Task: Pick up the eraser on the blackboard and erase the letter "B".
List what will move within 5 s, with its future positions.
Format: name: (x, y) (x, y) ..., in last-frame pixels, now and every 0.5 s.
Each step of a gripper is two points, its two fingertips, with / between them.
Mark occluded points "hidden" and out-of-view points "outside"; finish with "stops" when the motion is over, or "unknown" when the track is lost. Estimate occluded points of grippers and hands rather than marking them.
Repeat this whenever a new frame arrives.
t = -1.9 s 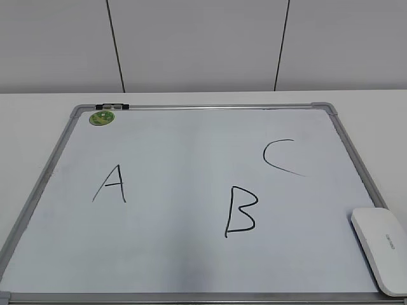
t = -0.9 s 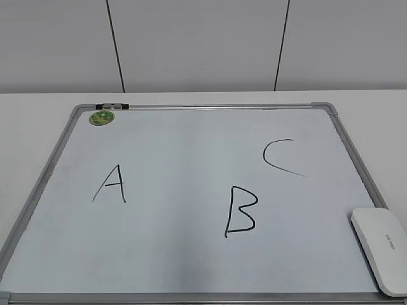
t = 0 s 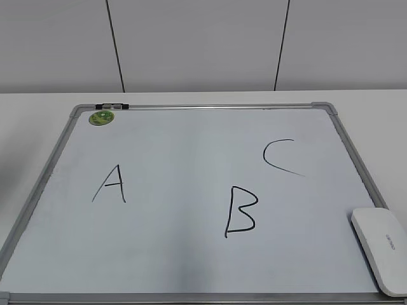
robot's left gripper: outside (21, 149)/(51, 148) (42, 158)/(66, 158) (54, 153)/(75, 153) (56, 155)/(74, 155) (57, 161)/(72, 160) (65, 164)/(70, 163) stops

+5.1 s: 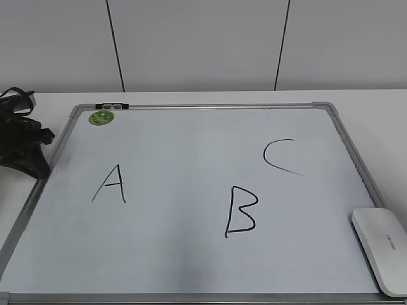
white board eraser: (384, 250) (384, 250) (384, 250) (384, 250) (387, 240) (353, 194) (300, 185) (271, 193) (244, 206) (217, 224) (223, 217)
robot's right gripper: outside (385, 238)/outside (373, 245)/outside (367, 260)/outside (370, 253)/outside (332, 195)/(366, 186) (279, 193)/(305, 180) (256, 198)/(279, 186) (225, 217)/(246, 199) (199, 240)/(219, 216) (210, 227)/(232, 207)

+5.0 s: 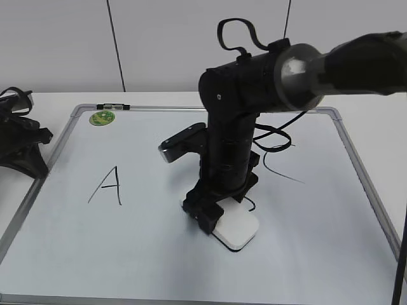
white board eraser: (221, 219) (248, 193) (257, 181) (257, 172) (250, 183) (236, 193) (246, 190) (305, 168) (360, 148) (365, 154) (357, 162)
robot's right gripper: (208, 229)/(229, 209) (236, 203)/(257, 187) (245, 191)/(265, 175) (244, 182)/(263, 165) (236, 194)/(256, 179) (216, 207)/(236, 190) (224, 201)/(243, 184) (255, 157)/(278, 144) (338, 152)/(369, 149) (346, 154)/(377, 155) (339, 165)/(368, 166)

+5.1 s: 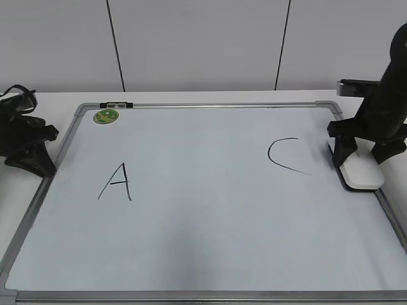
robot's left gripper: (72, 164)/(74, 163) (72, 164)/(74, 163) (64, 163)/(79, 160) (37, 103)/(59, 100) outside/(5, 26) outside outside outside outside outside outside
robot's right gripper: (338, 164)/(367, 165) (335, 160)/(369, 160) (339, 136)/(373, 136) (354, 94)/(390, 94) outside outside outside outside outside outside outside

